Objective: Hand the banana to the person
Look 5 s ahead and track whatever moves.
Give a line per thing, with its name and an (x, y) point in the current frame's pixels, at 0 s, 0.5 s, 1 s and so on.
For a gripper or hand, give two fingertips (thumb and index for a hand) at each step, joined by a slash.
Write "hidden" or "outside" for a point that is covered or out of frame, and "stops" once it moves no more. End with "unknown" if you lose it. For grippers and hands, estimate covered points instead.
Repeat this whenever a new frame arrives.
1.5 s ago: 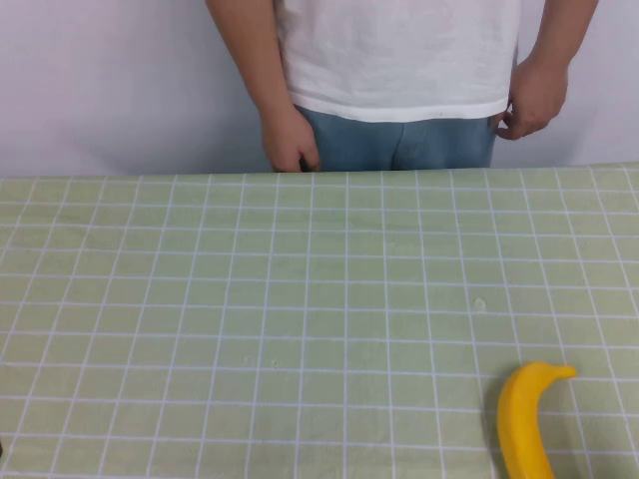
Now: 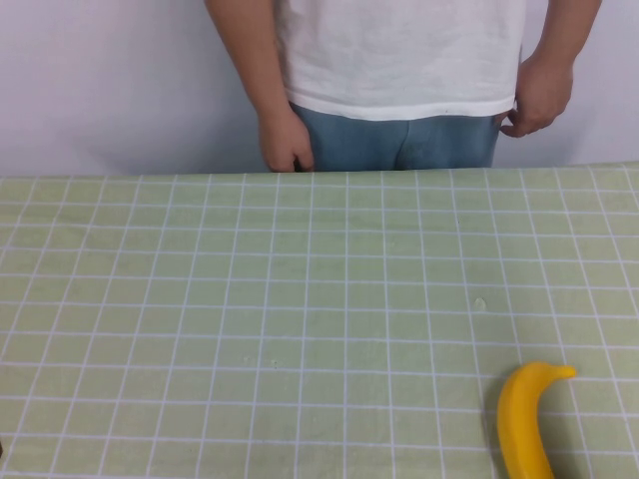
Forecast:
yellow banana: (523, 423) (523, 423) (523, 423) (523, 423) (523, 423) (522, 422) (519, 420) (502, 402) (428, 323) (353, 243) (326, 207)
hand on the left: (308, 169)/(289, 179) (307, 169)/(289, 179) (307, 169)/(289, 179) (307, 169)/(289, 179) (308, 169)/(289, 179) (308, 169)/(289, 179) (307, 169)/(288, 179) (308, 168)/(289, 180) (318, 165)/(294, 190) (328, 162)/(300, 199) (340, 167)/(315, 201)
robot's right gripper: outside outside outside (635, 366)/outside (554, 411)/(605, 406) (491, 460)/(552, 449) outside (511, 419)/(515, 418) (388, 218)/(392, 218) (293, 233)/(316, 236) (277, 235)/(339, 243)

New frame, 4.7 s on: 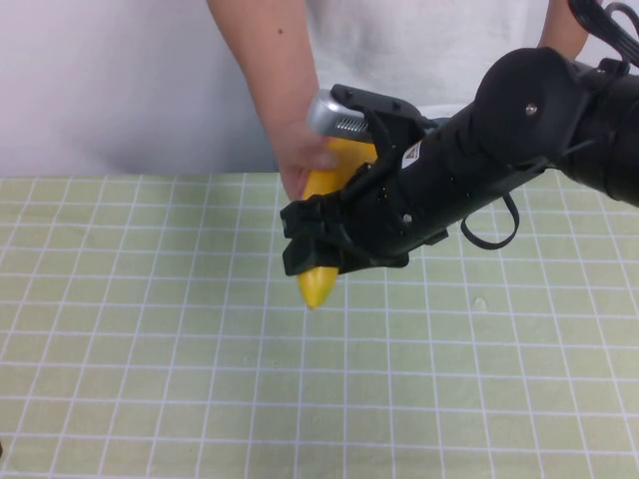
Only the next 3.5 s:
yellow banana: (323, 212) (322, 203) (312, 195) (310, 194) (307, 194) stops
hand on the left: (332, 161)/(303, 203) (332, 171)/(319, 198) (315, 179)/(326, 192) (313, 178)/(324, 190) (311, 179)/(322, 190) stops
robot's right gripper: (282, 233)/(326, 240) (306, 211)/(367, 212) (524, 261)/(524, 261) (636, 383)/(636, 383) outside outside outside outside

